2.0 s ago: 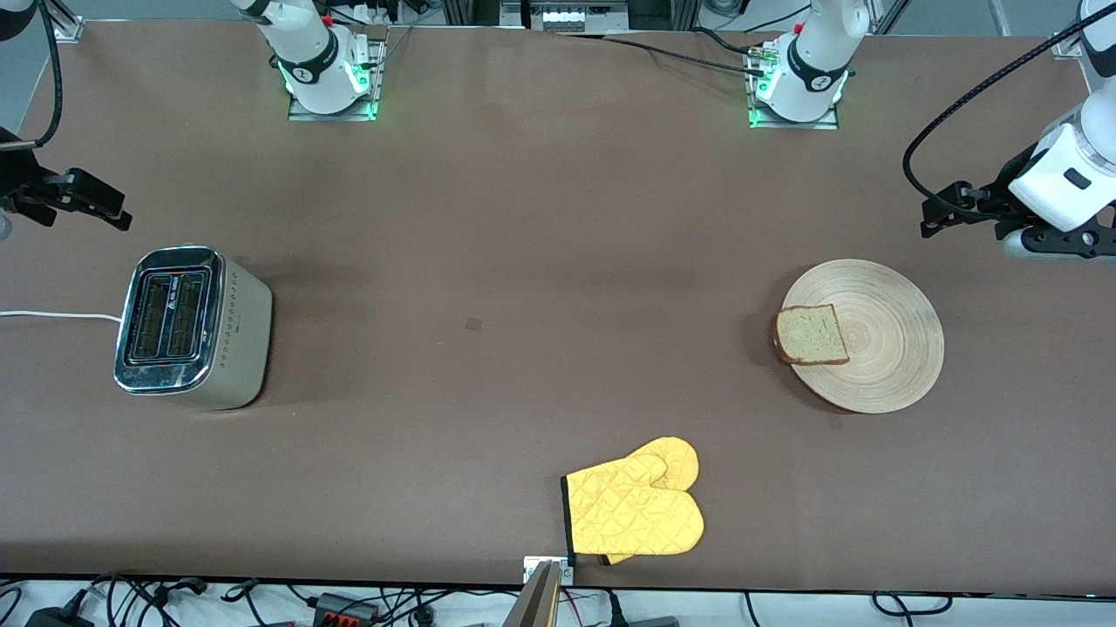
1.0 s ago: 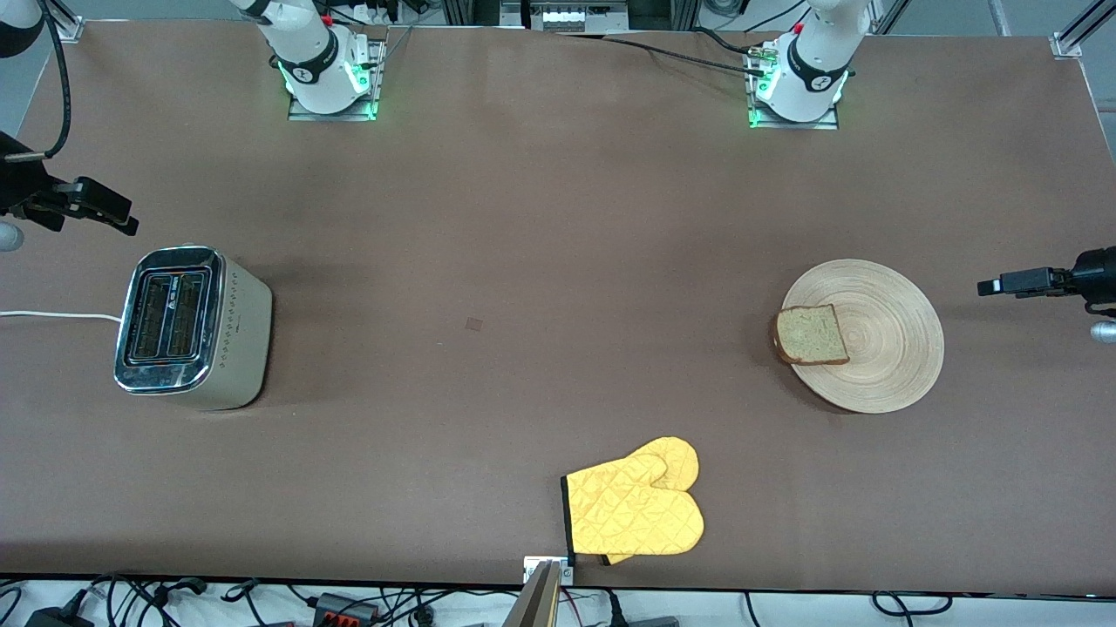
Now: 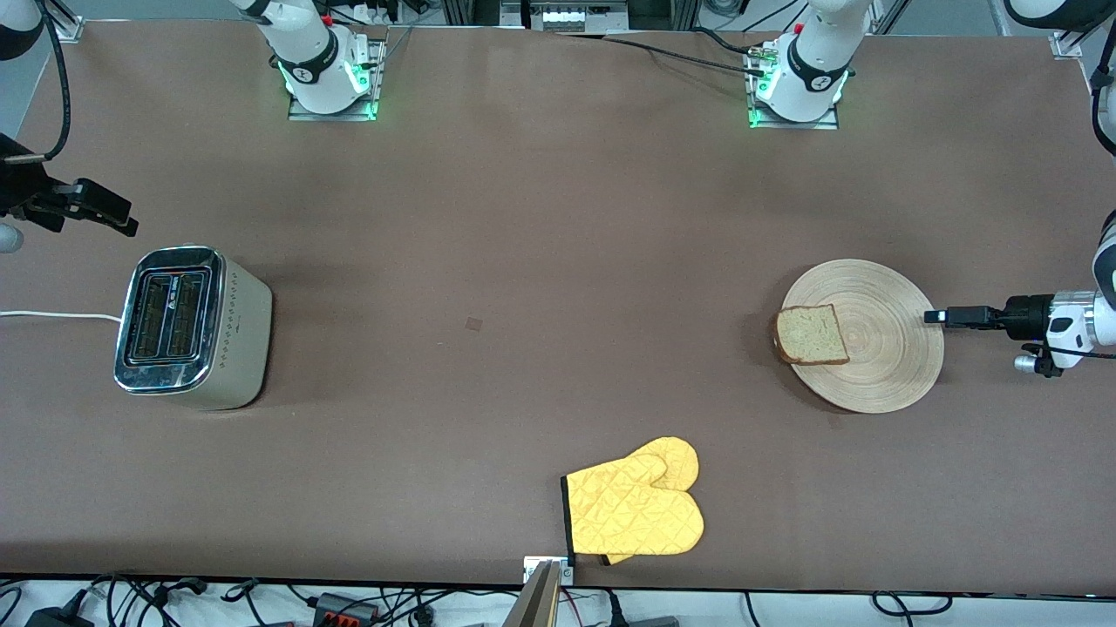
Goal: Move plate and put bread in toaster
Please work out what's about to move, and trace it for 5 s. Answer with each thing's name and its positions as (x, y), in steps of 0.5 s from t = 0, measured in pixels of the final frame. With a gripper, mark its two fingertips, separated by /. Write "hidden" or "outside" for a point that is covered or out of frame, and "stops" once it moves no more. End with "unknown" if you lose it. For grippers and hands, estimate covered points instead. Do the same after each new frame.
round wooden plate: (861, 336) (861, 336) (855, 336) (830, 341) (776, 339) (703, 333) (617, 329) (543, 309) (523, 309) stops
slice of bread: (811, 334) (811, 334) (804, 335) (777, 340) (721, 336) (648, 330) (561, 327) (488, 305) (468, 306) stops
robot's left gripper: (925, 317)/(945, 322) (914, 318)/(929, 323) (914, 320)/(920, 322) (903, 324)/(903, 325) (850, 331)/(850, 332) (770, 328)/(770, 329) (680, 322)/(681, 323) (614, 299)/(615, 300) (586, 296)/(587, 297) (591, 303)/(597, 306) (611, 321)/(621, 327)
robot's right gripper: (64, 227)/(131, 230) (71, 231)/(137, 235) (100, 238)/(165, 239) (147, 257)/(208, 255) (215, 270)/(270, 265) (232, 267)/(286, 266) (238, 266)/(292, 267) (260, 286)/(311, 287) (290, 296)/(336, 298) (315, 302)/(356, 307) (353, 306)/(392, 310)

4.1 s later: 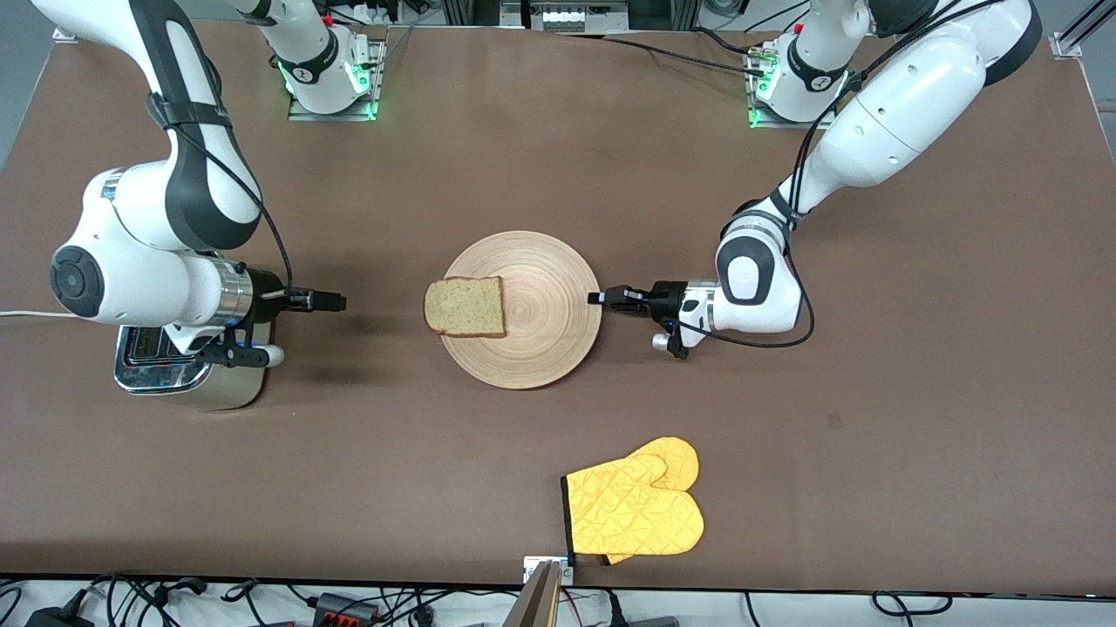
slice of bread: (466, 307) (469, 310) (473, 313) (476, 315) (476, 315) (476, 315) (476, 315) (464, 324) (390, 319) (278, 305) (167, 291)
robot's left gripper: (587, 298)/(589, 300) (591, 304)/(598, 308) (621, 325)/(631, 332) (712, 341)/(722, 349) (806, 328)/(826, 339) (879, 306)/(913, 319) (894, 279)/(950, 297) (913, 267)/(976, 280) (884, 245)/(949, 252) (884, 243)/(948, 247) (902, 246)/(965, 248)
robot's right gripper: (296, 299)/(340, 302) (317, 303)/(359, 307) (366, 307)/(403, 310) (398, 309)/(433, 309) (416, 315)/(447, 310) (429, 315)/(456, 307) (443, 312)/(452, 310) (444, 318)/(447, 317) (380, 314)/(384, 313) (245, 306)/(249, 306) (134, 270)/(140, 271)

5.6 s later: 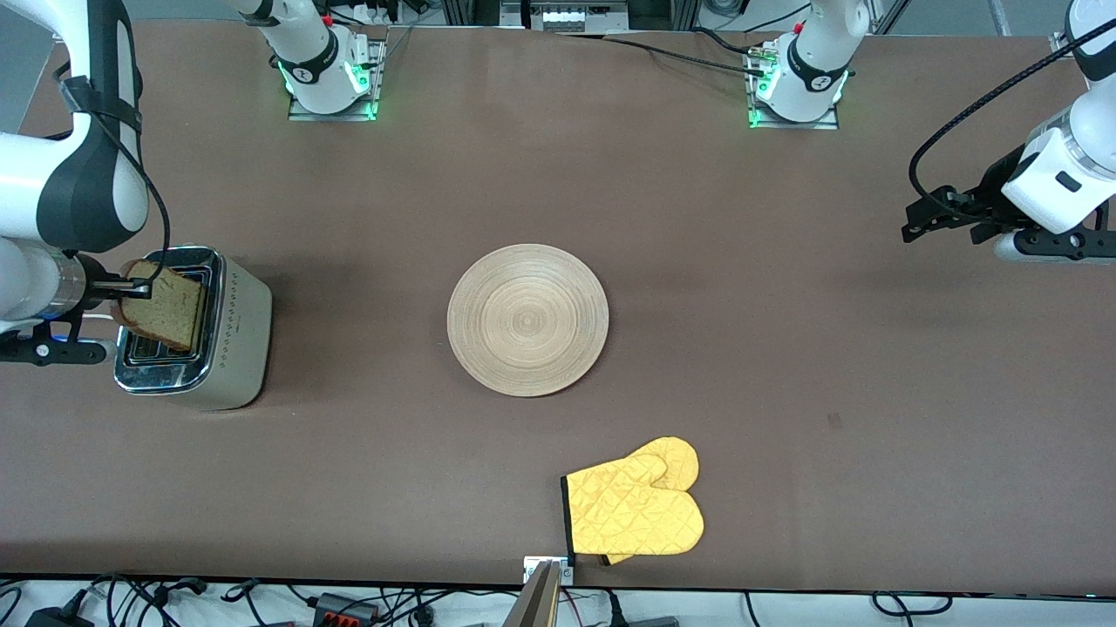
robot's right gripper: (127, 287)/(133, 288) (132, 291)/(138, 291) (122, 293)/(171, 296) (74, 278)/(144, 283) (87, 272)/(154, 276) (76, 288)/(144, 293) (46, 282)/(112, 287) (77, 242)/(142, 246) (74, 228)/(139, 231) (74, 233)/(139, 237) (67, 233)/(133, 237)

